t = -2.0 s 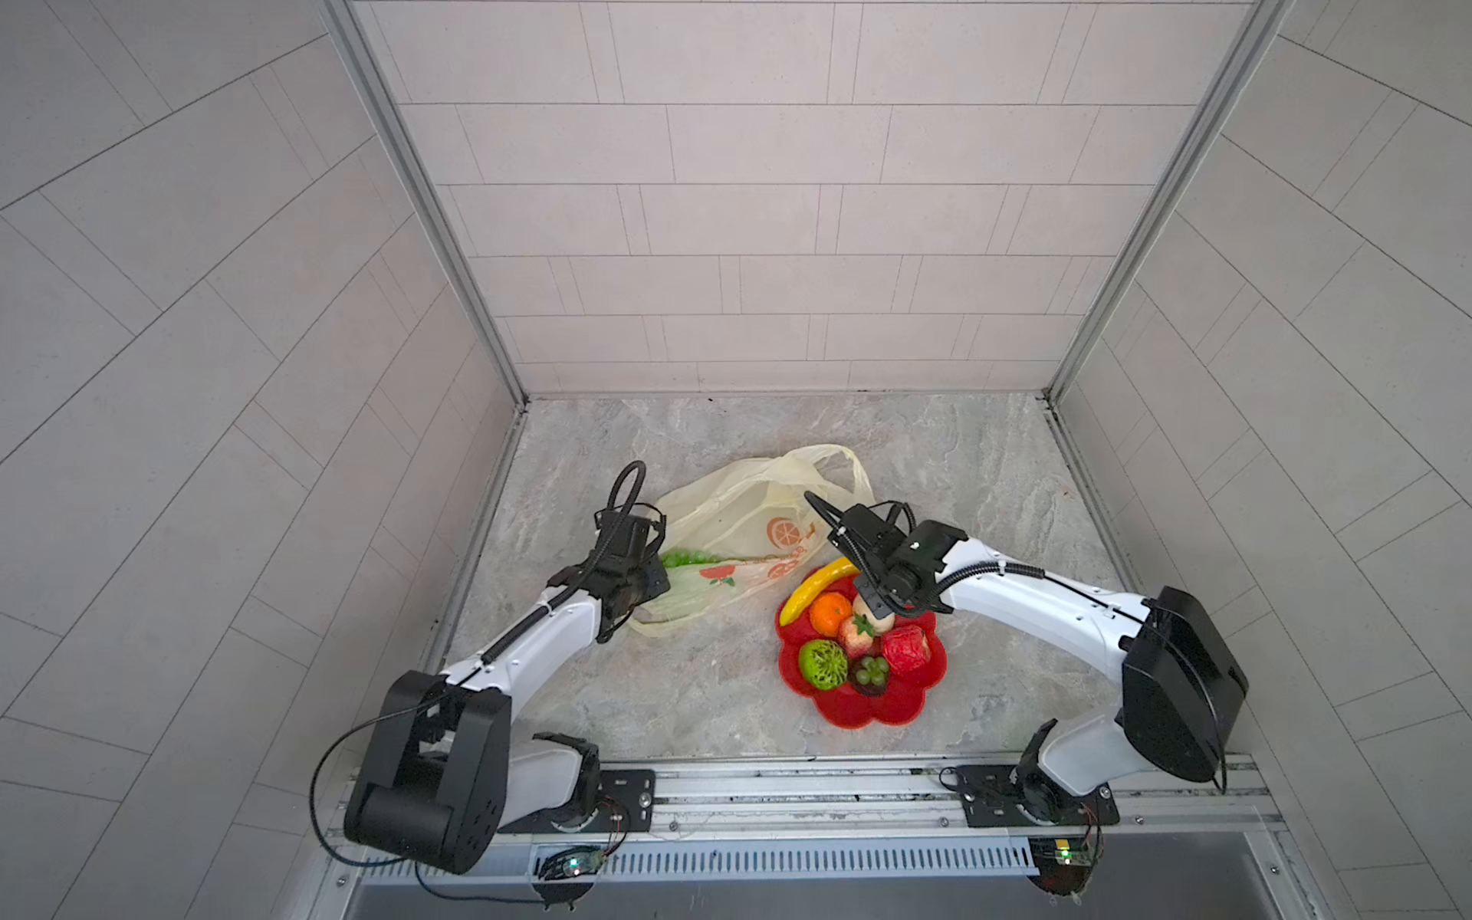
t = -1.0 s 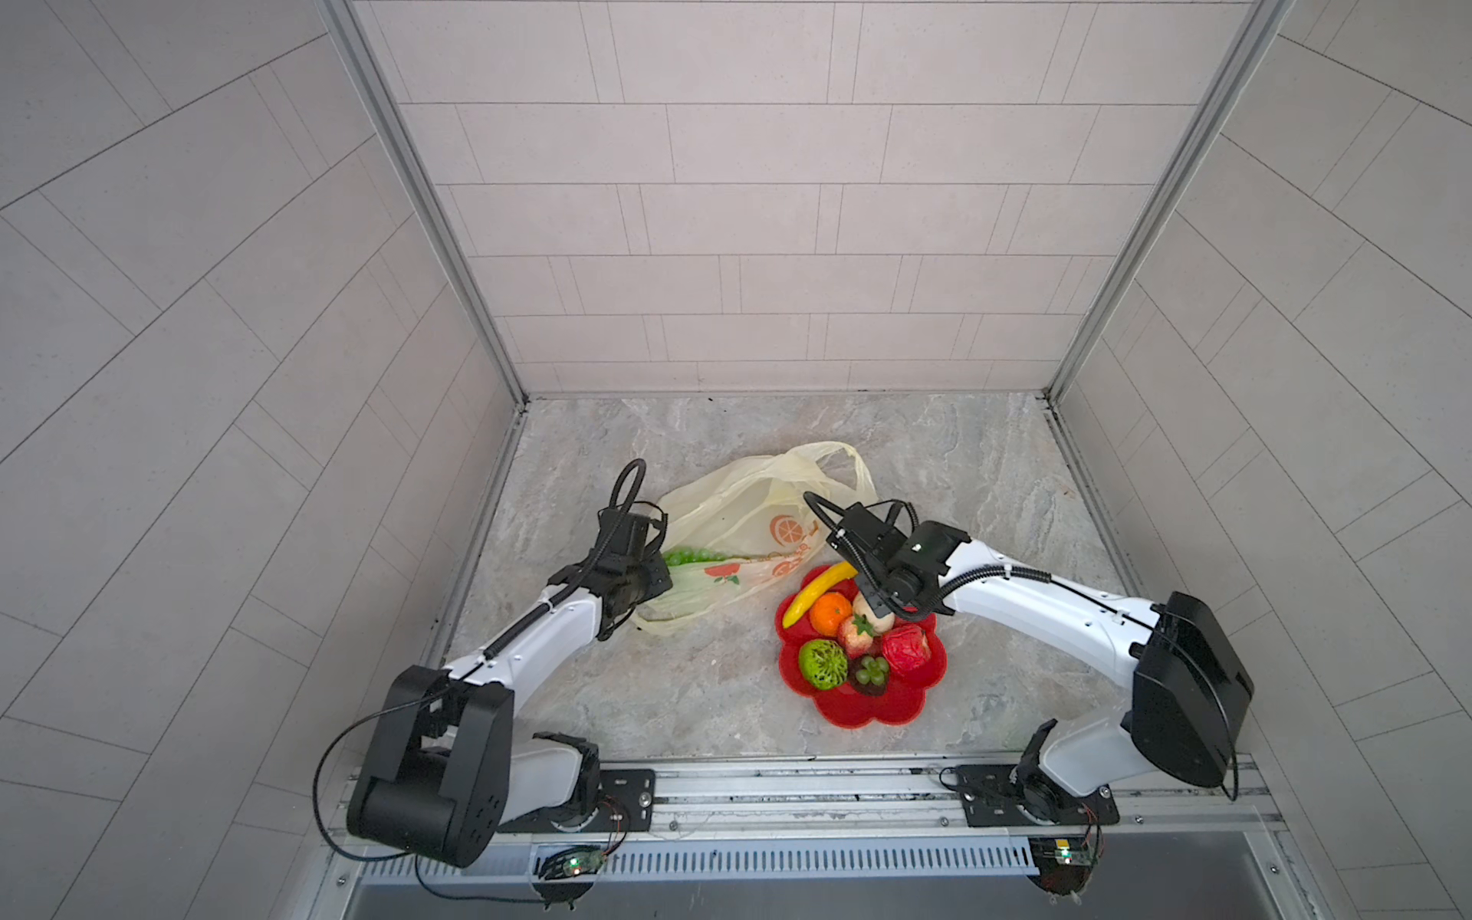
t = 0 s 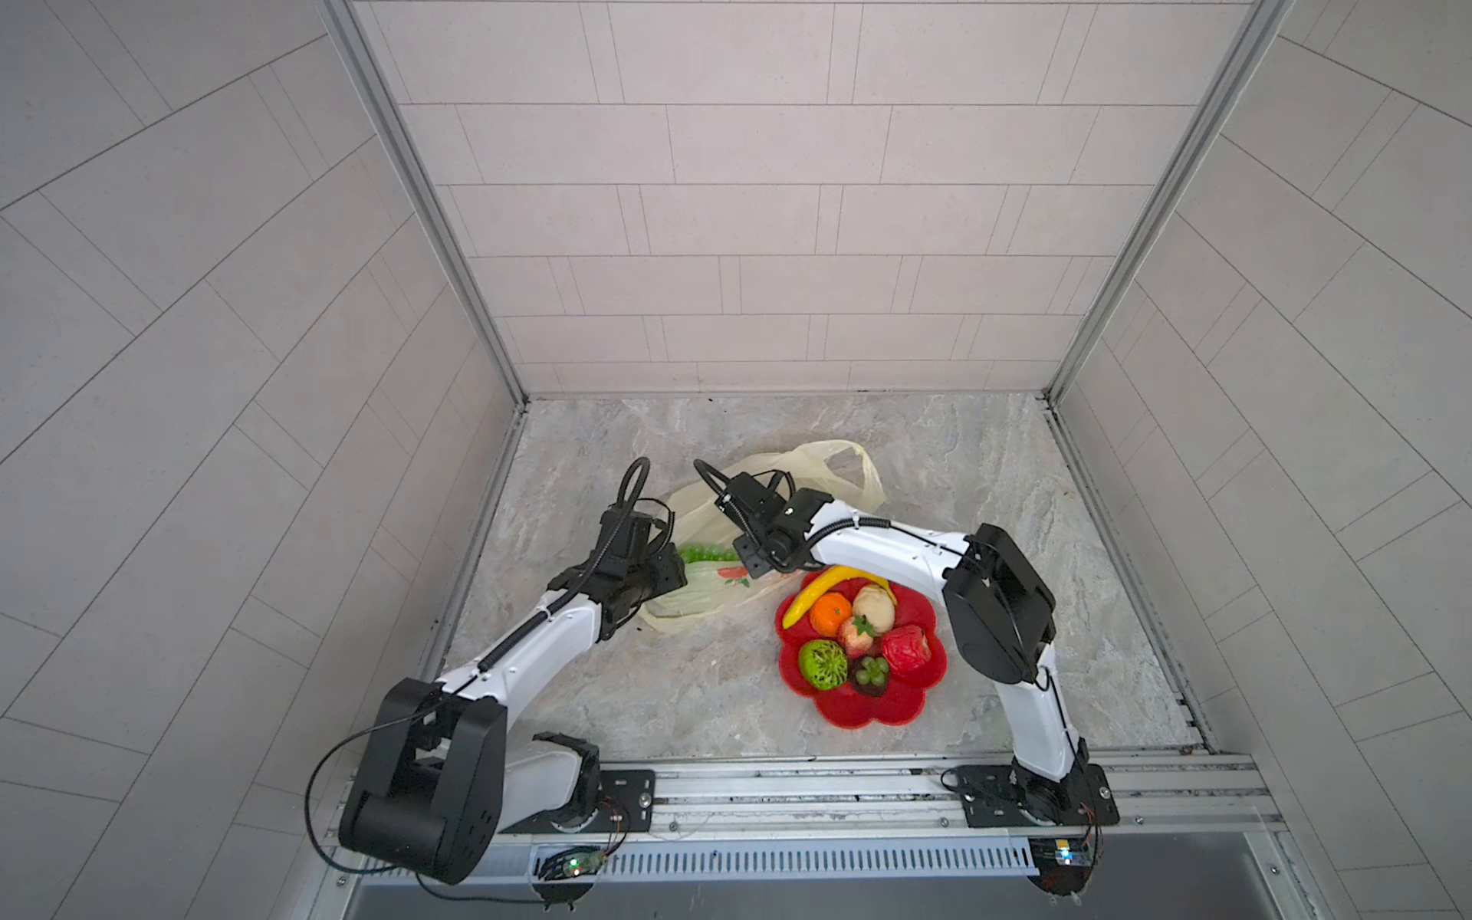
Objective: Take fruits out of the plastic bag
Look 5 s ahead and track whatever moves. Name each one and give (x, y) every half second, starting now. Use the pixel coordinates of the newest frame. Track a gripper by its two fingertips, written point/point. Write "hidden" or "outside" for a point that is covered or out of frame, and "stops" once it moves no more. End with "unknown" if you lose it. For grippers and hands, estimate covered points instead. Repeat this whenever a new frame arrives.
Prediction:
pale yellow plastic bag: (752, 527) (753, 532) (754, 537) (751, 542) (742, 535) (737, 539) (734, 540) (732, 539) (728, 546) (720, 551) (704, 554)
left gripper: (669, 584)/(678, 577) (668, 587)/(677, 580) (667, 590)/(676, 584) (660, 595)/(669, 588) (654, 596)/(663, 589) (649, 596)/(659, 589) (647, 596)/(656, 589) (645, 596)/(654, 589) (639, 596)/(649, 589) (631, 597)/(641, 589) (621, 598)/(630, 589)
right gripper: (745, 577)/(764, 563) (732, 584)/(748, 568) (718, 590)/(732, 572) (693, 593)/(707, 573) (684, 584)/(700, 567) (681, 591)/(697, 571) (673, 582)/(694, 568) (674, 577)/(695, 567) (684, 579)/(701, 570) (692, 578)/(707, 569) (704, 575)/(715, 566)

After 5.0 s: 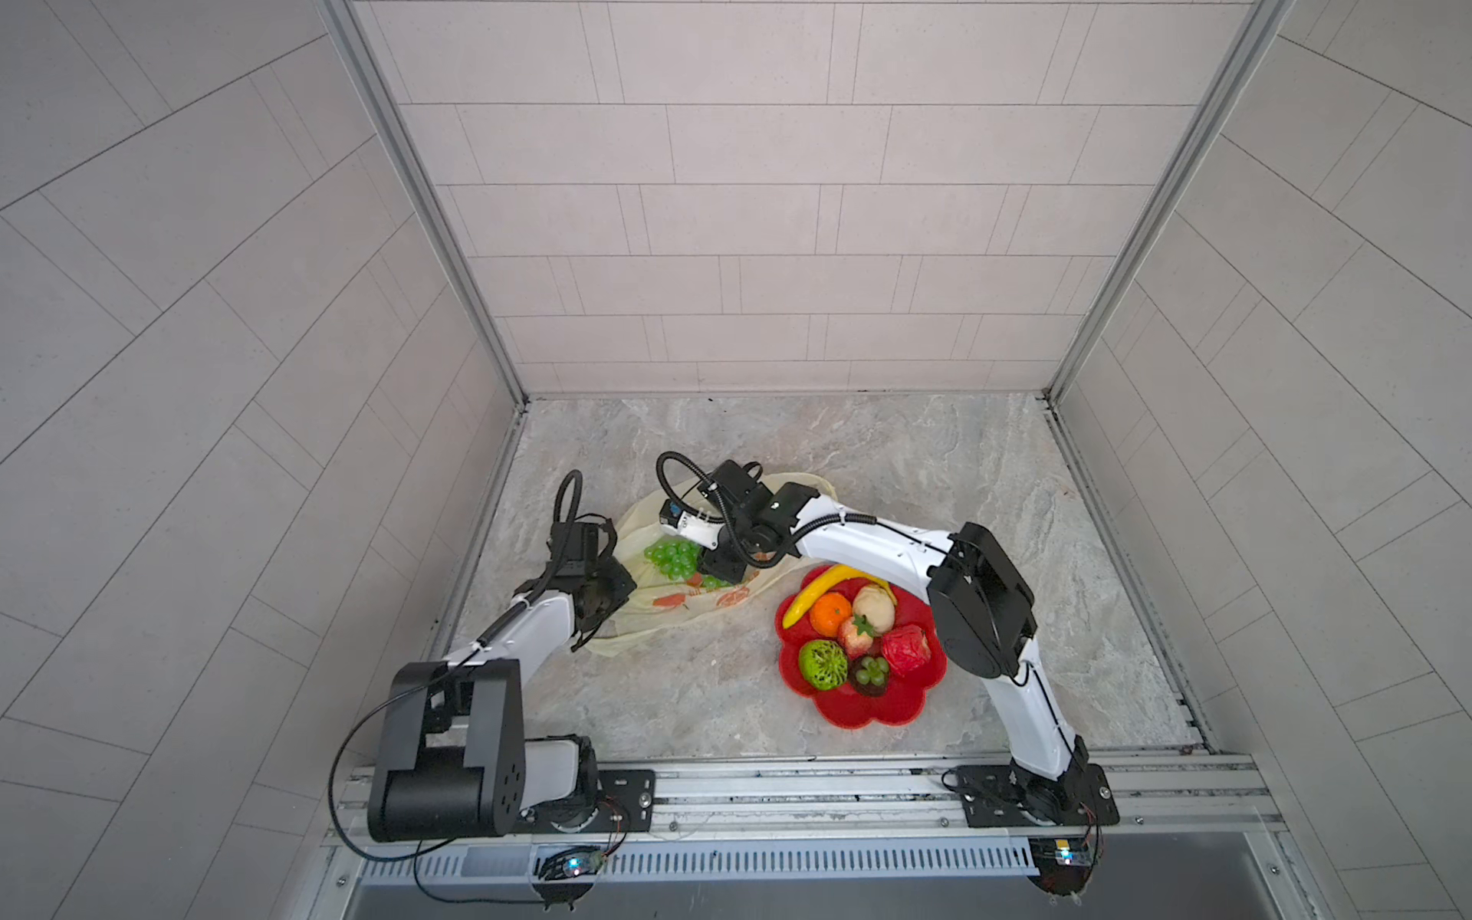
green grape bunch: (685, 561) (699, 545) (761, 557) (804, 615) (819, 650) (816, 665) (819, 674) (827, 676) stops
right gripper: (704, 575)/(715, 566) (718, 559)/(729, 550) (777, 575)/(789, 566) (826, 637)/(837, 626) (837, 673)/(849, 662) (829, 688)/(842, 675) (823, 697)/(837, 681) (823, 699)/(837, 679) (825, 699)/(839, 677) (826, 699)/(839, 676) (841, 705)/(856, 682)

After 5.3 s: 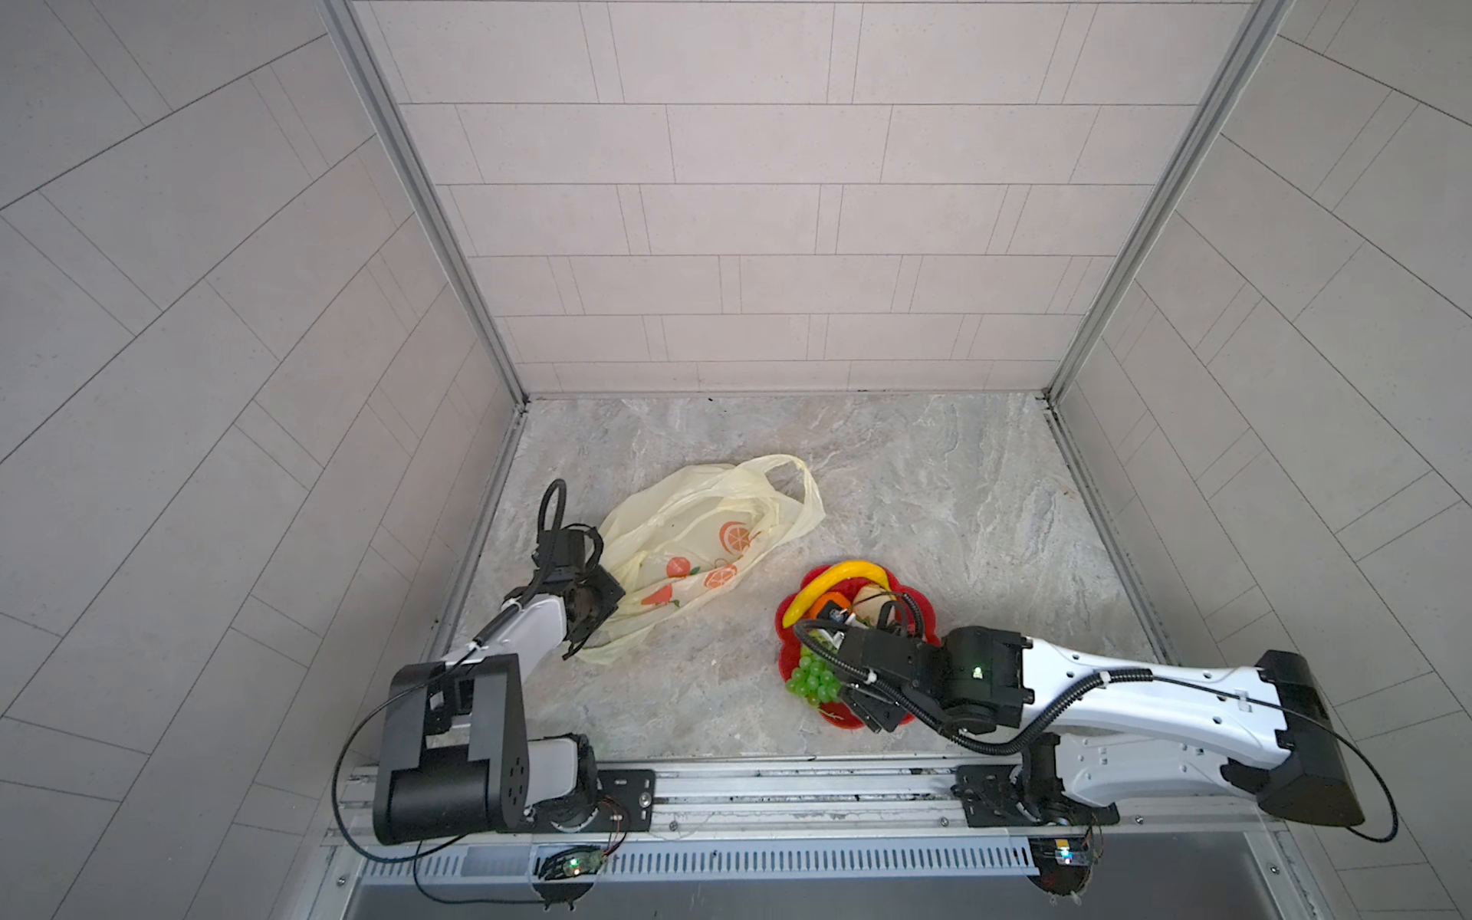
pale yellow plastic bag: (697, 545) (697, 545) (712, 531) (756, 488) (816, 461) (845, 447) stops
green grape bunch: (839, 681) (844, 681) (845, 681) (849, 681) (849, 681) (849, 681) (849, 681) (849, 680) (844, 675) (829, 656) (810, 626)
red flower-shaped bowl: (858, 646) (858, 646) (858, 646) (858, 646) (858, 646) (858, 646) (858, 646) (857, 645) (850, 640) (833, 623) (812, 595)
yellow banana: (830, 580) (830, 575) (830, 575) (830, 575) (830, 575) (830, 575) (830, 575) (829, 575) (822, 573) (803, 560) (784, 536)
orange: (830, 612) (830, 605) (830, 605) (830, 605) (830, 605) (830, 605) (830, 605) (828, 605) (820, 603) (803, 589) (784, 563)
beige pear: (874, 607) (874, 607) (874, 607) (874, 607) (874, 607) (874, 607) (874, 607) (872, 606) (863, 601) (845, 584) (825, 558)
pink strawberry: hidden hidden hidden (860, 632) (860, 632) (860, 632) (860, 632) (858, 631) (851, 626) (835, 609) (813, 580)
red apple: hidden (911, 637) (911, 637) (911, 637) (911, 637) (911, 637) (911, 637) (910, 635) (902, 627) (883, 607) (862, 580)
bumpy green custard apple: (821, 653) (821, 646) (821, 646) (821, 644) (821, 644) (821, 644) (821, 644) (820, 644) (814, 642) (800, 628) (782, 601)
left gripper: (610, 603)/(619, 593) (610, 603)/(619, 593) (623, 583)/(632, 574) (662, 524)/(671, 515) (718, 478)/(729, 472) (726, 476)/(743, 467) (686, 524)/(709, 512) (662, 553)/(685, 543) (655, 554)/(678, 545) stops
right gripper: (849, 708)/(865, 685) (842, 706)/(860, 676) (859, 696)/(871, 664) (912, 667)/(902, 628) (938, 671)/(930, 630) (944, 686)/(937, 650) (932, 699)/(924, 672) (924, 697)/(915, 676) (915, 688)/(908, 669) (899, 665)/(895, 647) (877, 629)/(872, 611)

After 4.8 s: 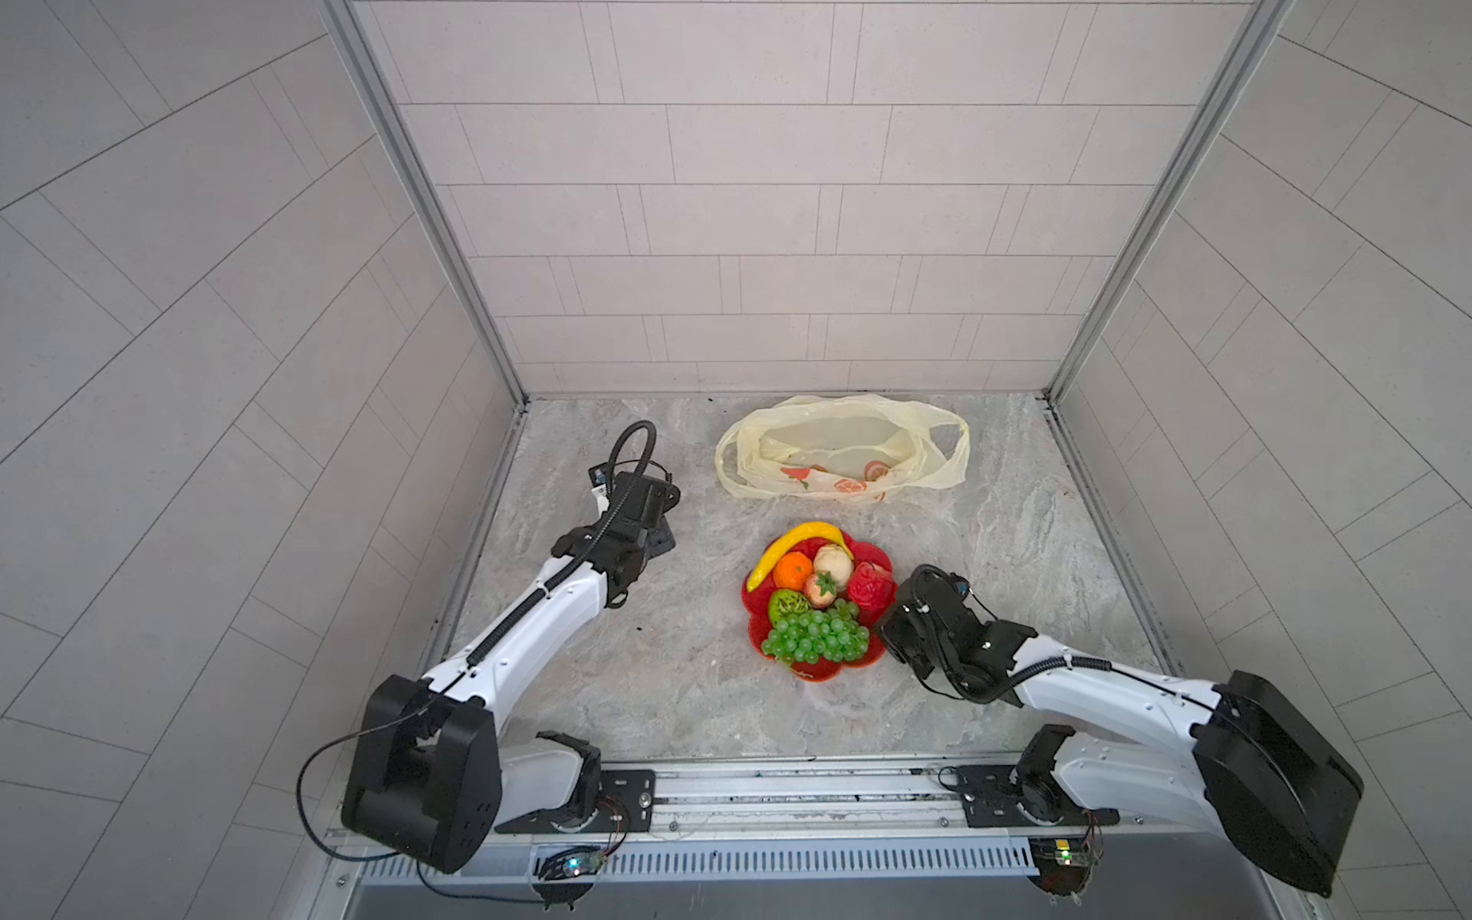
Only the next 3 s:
green grape bunch: (817, 635) (796, 607) stops
red flower-shaped bowl: (819, 603) (798, 580) stops
yellow banana: (791, 543) (768, 522) stops
orange: (791, 570) (770, 550) stops
beige pear: (833, 566) (810, 543) stops
pink strawberry: (821, 589) (798, 563) stops
red apple: (869, 589) (846, 563) stops
bumpy green custard apple: (789, 609) (768, 584) stops
left gripper: (651, 554)/(674, 545) (649, 554)/(672, 545) (647, 554)/(671, 545) (643, 554)/(668, 545) (607, 545)/(636, 543) (591, 537)/(621, 537) (591, 532)/(621, 532)
right gripper: (886, 639)/(881, 621) (860, 609)/(856, 591) (865, 604)/(860, 583) (892, 601)/(887, 572) (950, 541)/(973, 534) (958, 541)/(992, 537) (951, 541)/(988, 537)

